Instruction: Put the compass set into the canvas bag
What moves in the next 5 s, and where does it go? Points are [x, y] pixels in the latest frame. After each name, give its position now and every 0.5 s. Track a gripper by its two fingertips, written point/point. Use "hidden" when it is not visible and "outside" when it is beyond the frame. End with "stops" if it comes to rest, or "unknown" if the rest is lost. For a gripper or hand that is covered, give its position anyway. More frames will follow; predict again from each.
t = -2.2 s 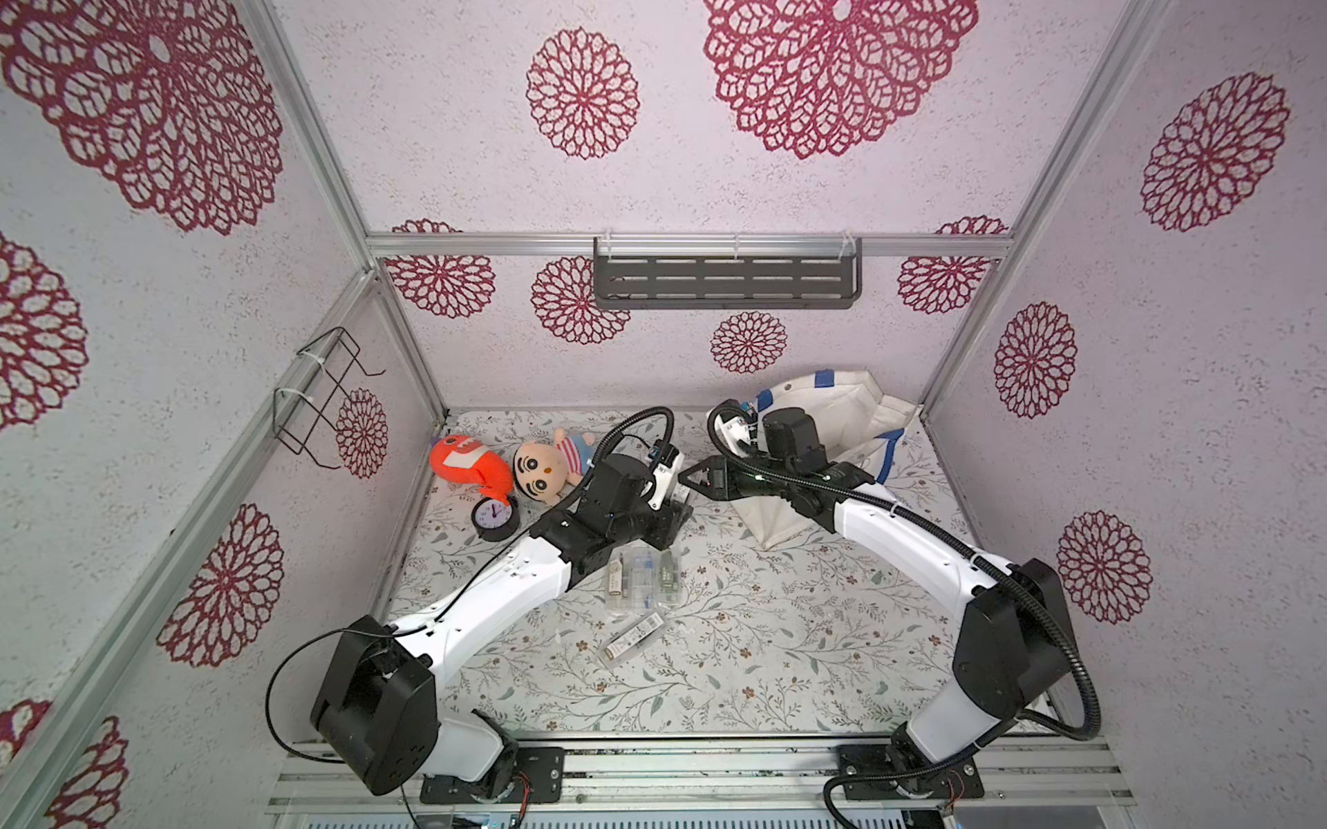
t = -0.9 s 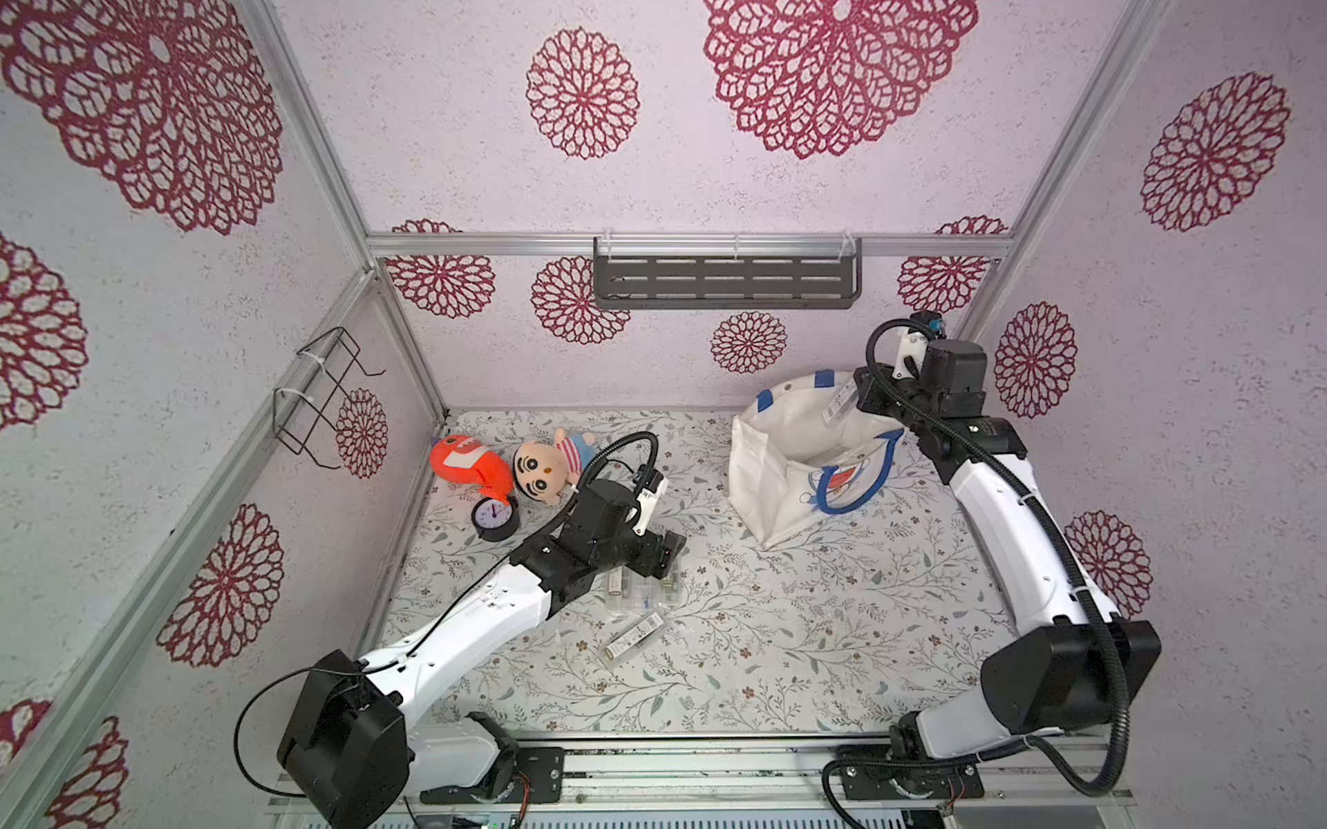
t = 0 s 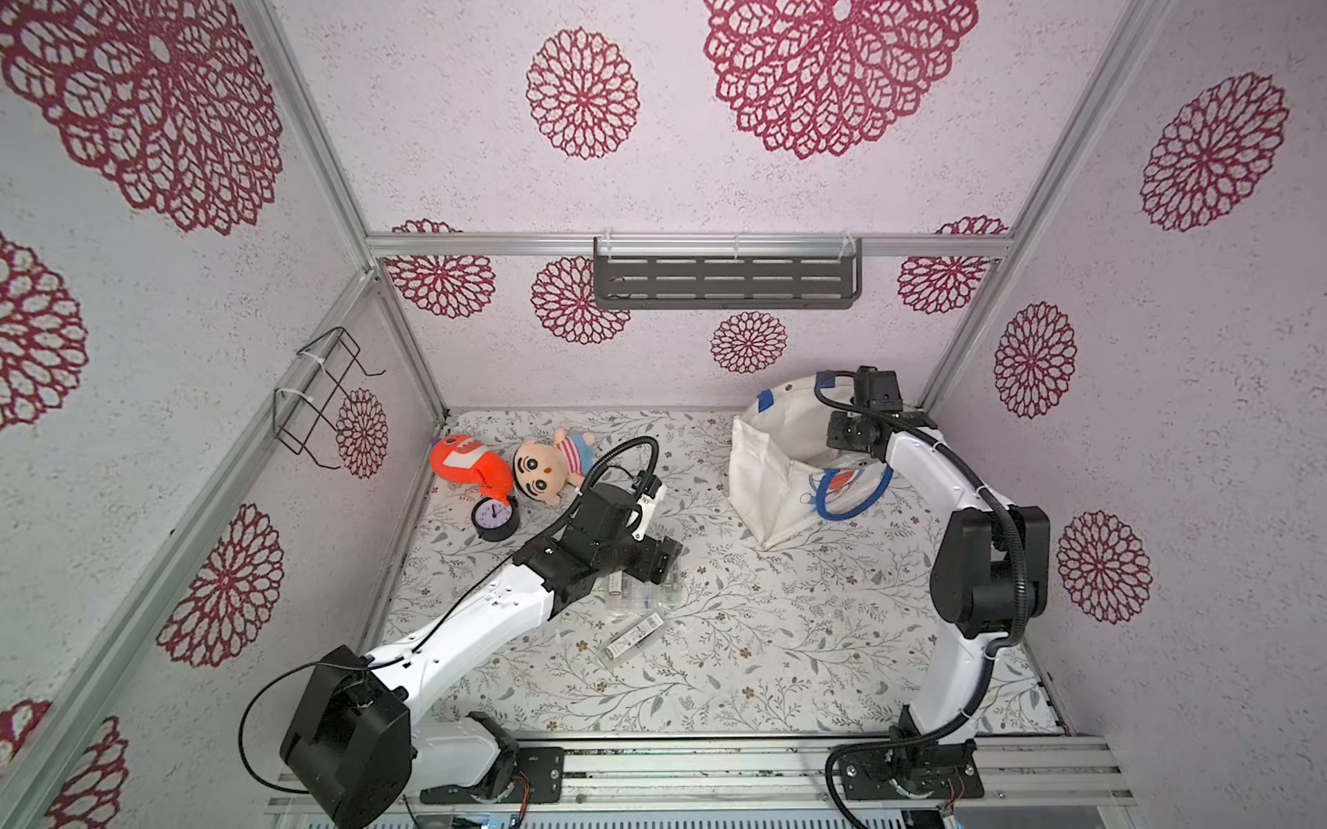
clear compass case with white label: [634, 634] [634, 634] [634, 634] [634, 634] hidden hidden hidden hidden [672, 506] stops
robot's left gripper: [641, 530]/[681, 549] [639, 534]/[678, 553] [620, 560]/[661, 575] [610, 609]/[659, 625] [610, 634]/[651, 650] [613, 642]/[644, 653] [621, 636]/[646, 645] [643, 548]/[669, 556] [657, 519]/[682, 528] stops
robot's right gripper: [842, 432]/[852, 433] [839, 440]/[859, 442] [842, 426]/[869, 429] [863, 406]/[897, 411] [849, 434]/[881, 439] [847, 431]/[878, 436] [841, 432]/[871, 437] [767, 455]/[791, 455] [693, 482]/[713, 481] [676, 476]/[693, 476] [669, 485]/[680, 485]

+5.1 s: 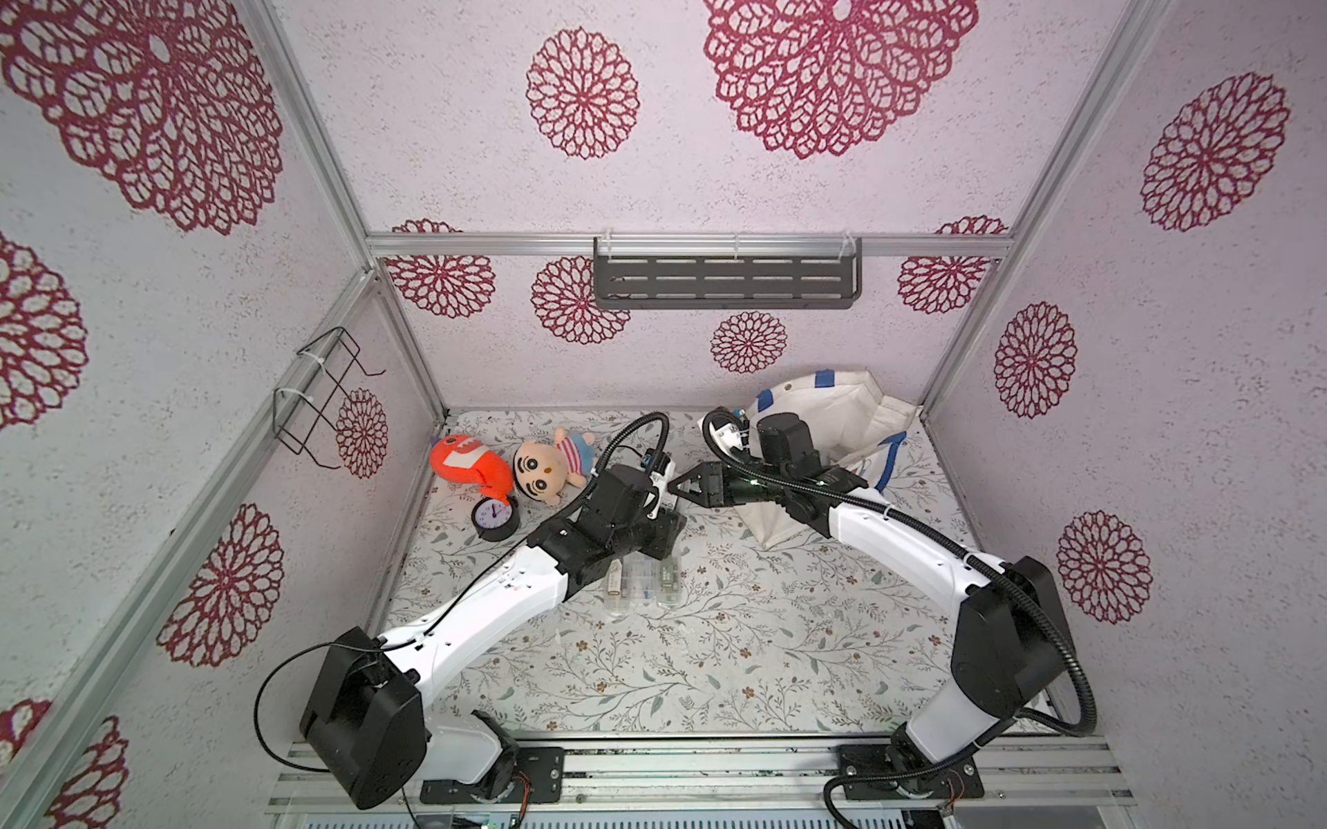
clear compass case with white label: [672, 497] [672, 497] [711, 461] [815, 406] [821, 427] hidden hidden hidden hidden hidden hidden
robot's left gripper: [658, 511]/[682, 520] [654, 508]/[687, 520] [637, 516]/[681, 531] [636, 519]/[678, 534] [638, 528]/[680, 545] [634, 530]/[677, 546] [622, 531]/[666, 543] [590, 561]/[629, 561] [584, 579]/[622, 578] stops
robot's right gripper: [668, 488]/[677, 488] [670, 491]/[675, 491] [713, 447]/[719, 447] [836, 376]/[845, 378] [825, 419]/[834, 421] [811, 442]/[819, 444] [810, 442]/[829, 445] [825, 408]/[848, 410] [763, 453]/[783, 451] [754, 454]/[773, 452] [746, 454]/[765, 451]

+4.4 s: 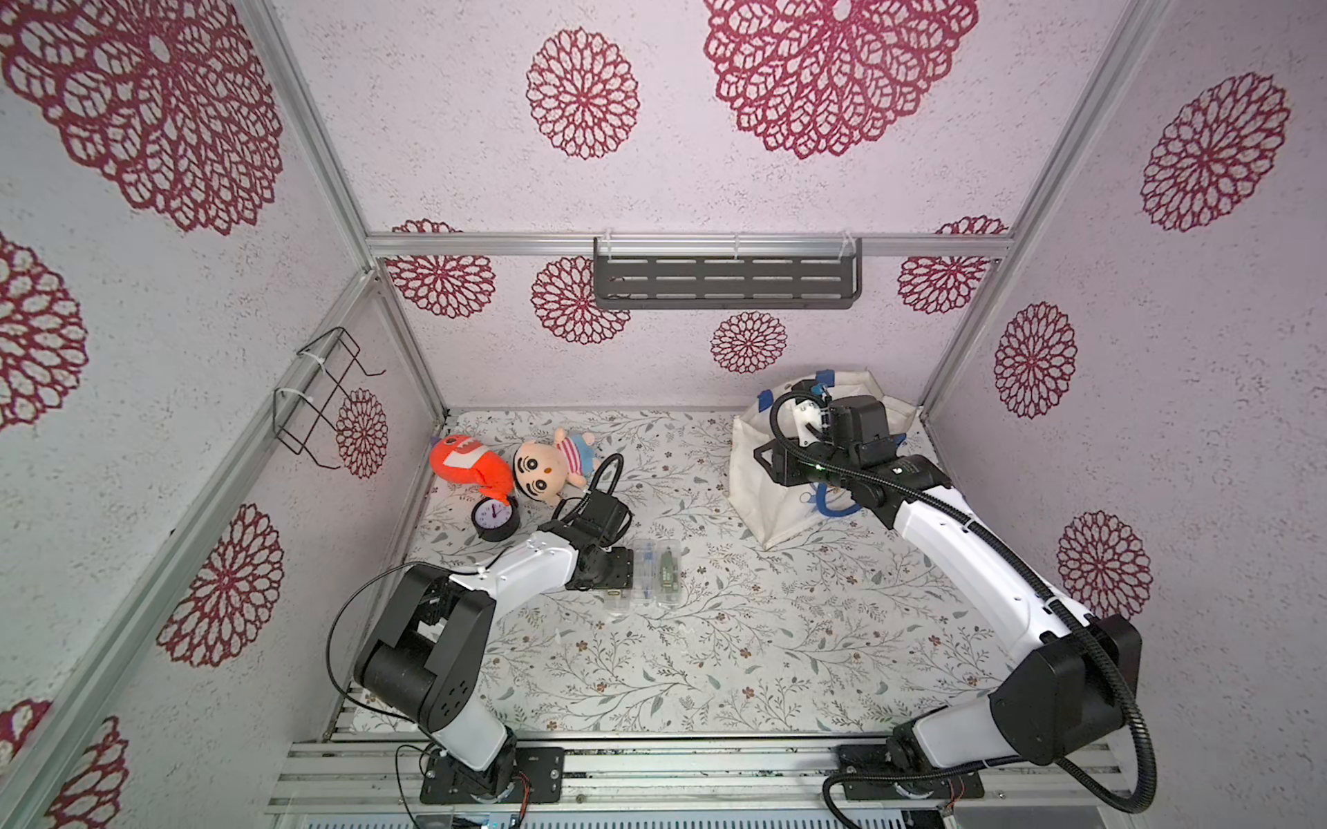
clear compass case with beige insert: [616, 580] [616, 580] [615, 580] [615, 576] [635, 539] [655, 508] [657, 506] [657, 506] [662, 501] [732, 439] [823, 409]
robot's left gripper: [589, 577]/[626, 576] [591, 577]/[626, 575] [591, 577]/[626, 577] [594, 581]/[620, 581] [603, 559]/[628, 562] [639, 518]/[663, 527] [644, 516]/[668, 526] [645, 516]/[669, 526] [634, 519]/[676, 535] [625, 529]/[668, 542] [630, 544]/[671, 556]
robot's right gripper: [754, 454]/[774, 451] [748, 454]/[767, 452] [743, 456]/[762, 453] [736, 458]/[755, 455] [723, 467]/[741, 463] [679, 488]/[696, 486] [658, 504]/[673, 504] [658, 503]/[663, 503] [661, 505]/[667, 504] [743, 424]/[752, 424] [829, 393]/[839, 394]

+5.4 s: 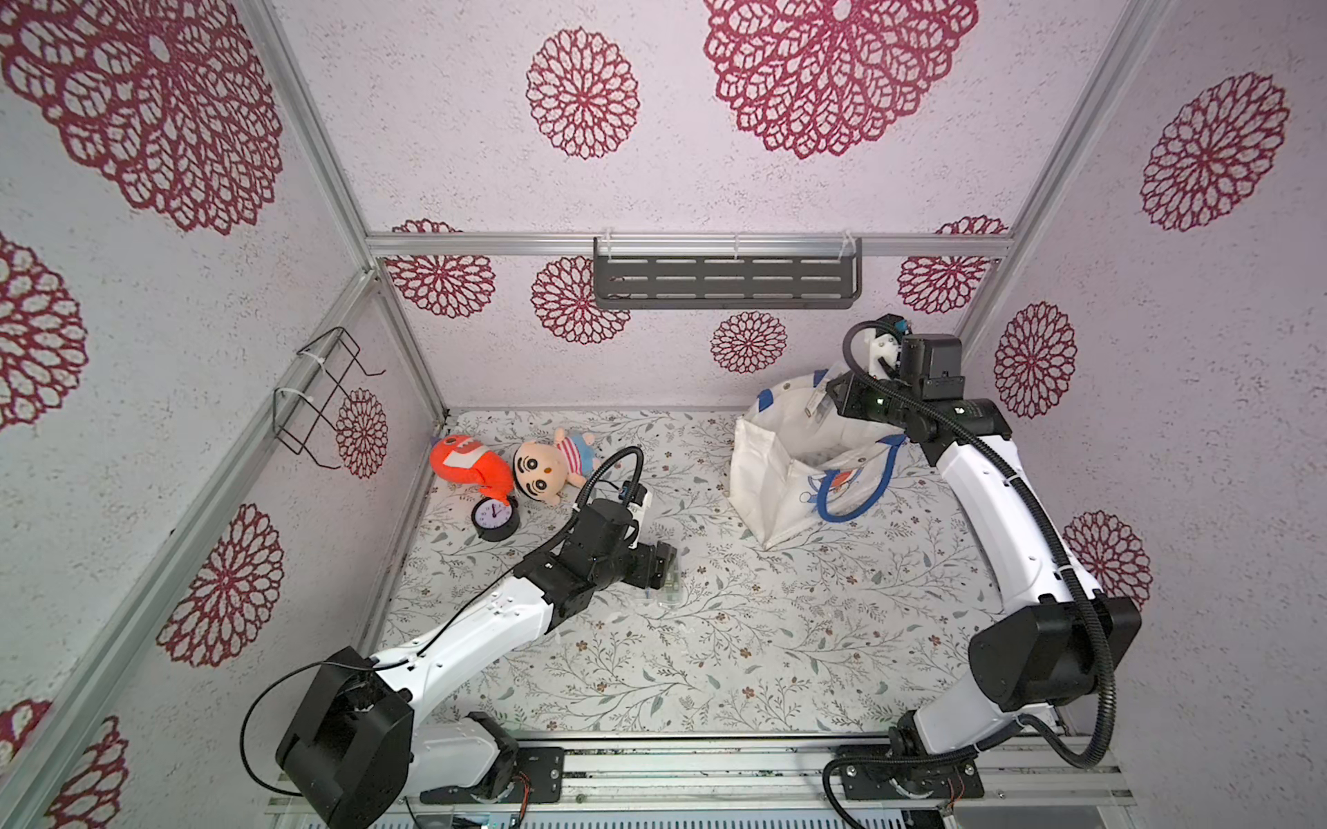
clear compass case with blue insert: [647, 572] [647, 572] [647, 572] [647, 572] [647, 572] [647, 572] [647, 572] [647, 572] [644, 572] hidden [661, 504]
robot's left gripper: [634, 542]/[675, 554] [647, 533]/[687, 548] [663, 522]/[700, 544] [662, 522]/[700, 544] [637, 549]/[678, 558] [623, 571]/[663, 573] [618, 570]/[657, 571] [617, 570]/[652, 571] [615, 575]/[647, 576] [616, 573]/[639, 574] [644, 516]/[666, 523]
robot's right gripper: [831, 386]/[840, 388] [846, 393]/[855, 395] [824, 436]/[832, 438] [822, 443]/[841, 447] [830, 421]/[856, 425] [777, 461]/[800, 457] [766, 479]/[788, 475] [764, 479]/[786, 475] [761, 477]/[783, 472] [750, 480]/[770, 476] [703, 489]/[725, 485]

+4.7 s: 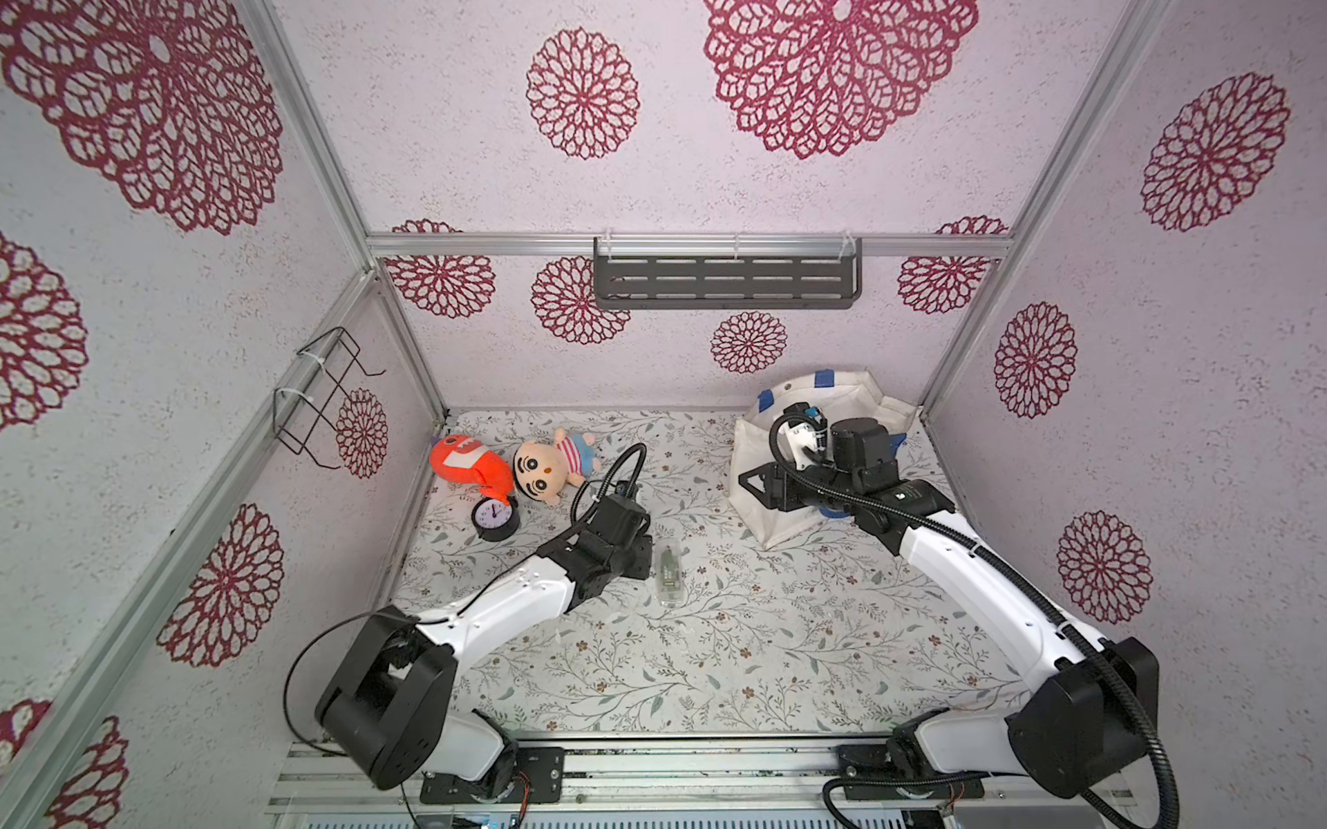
clear compass case with blue insert: hidden [662, 504] [666, 504] [667, 498] [759, 412] [819, 418] [825, 435] hidden hidden hidden hidden
robot's left gripper: [626, 546]/[648, 549] [652, 512]/[673, 520] [657, 511]/[679, 520] [651, 510]/[688, 526] [649, 513]/[689, 531] [664, 515]/[701, 536] [667, 518]/[703, 539] [664, 520]/[701, 540] [652, 532]/[692, 546] [643, 557]/[689, 561] [648, 573]/[683, 575]
robot's right gripper: [739, 480]/[759, 476] [682, 493]/[704, 490] [663, 500]/[673, 499] [667, 500]/[672, 499] [756, 407]/[764, 407] [842, 389]/[850, 391] [822, 427]/[830, 428] [820, 445]/[830, 445] [817, 438]/[842, 439] [845, 422]/[875, 425] [826, 455]/[853, 458]

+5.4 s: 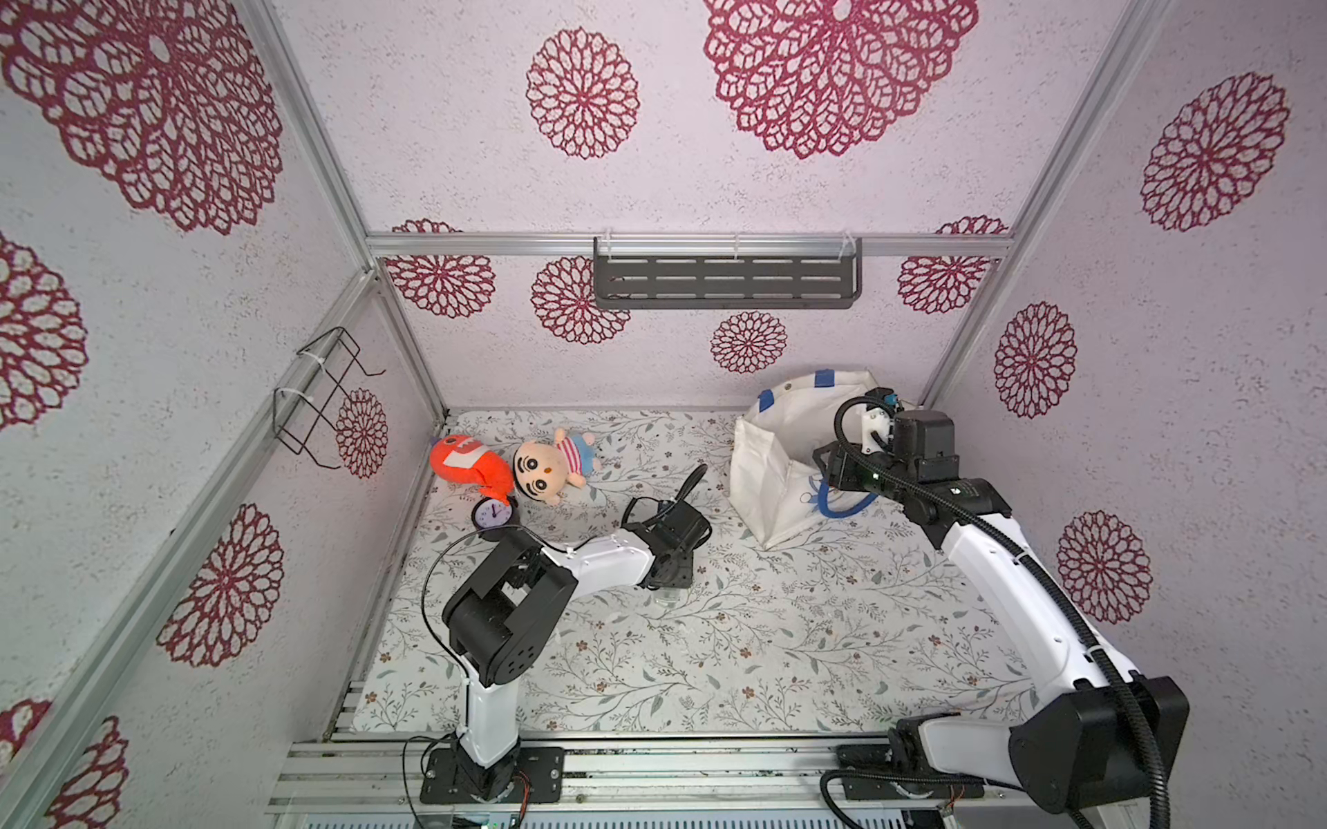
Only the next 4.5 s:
clear compass case with green insert: [670, 574] hidden [703, 508] [703, 509] [704, 511] [716, 510] [769, 449] [813, 417] [823, 434] [819, 452]
robot's left gripper: [656, 571]/[681, 572] [668, 532]/[694, 539] [687, 506]/[711, 520] [692, 501]/[716, 516] [692, 503]/[717, 519] [677, 502]/[719, 526] [658, 524]/[699, 546] [644, 532]/[685, 551] stops
robot's right gripper: [814, 454]/[841, 457] [795, 453]/[820, 456] [723, 469]/[747, 466] [702, 485]/[716, 484] [702, 489]/[707, 488] [714, 490]/[721, 489] [763, 438]/[770, 438] [836, 363]/[846, 364] [825, 407]/[835, 408] [818, 426]/[827, 427]

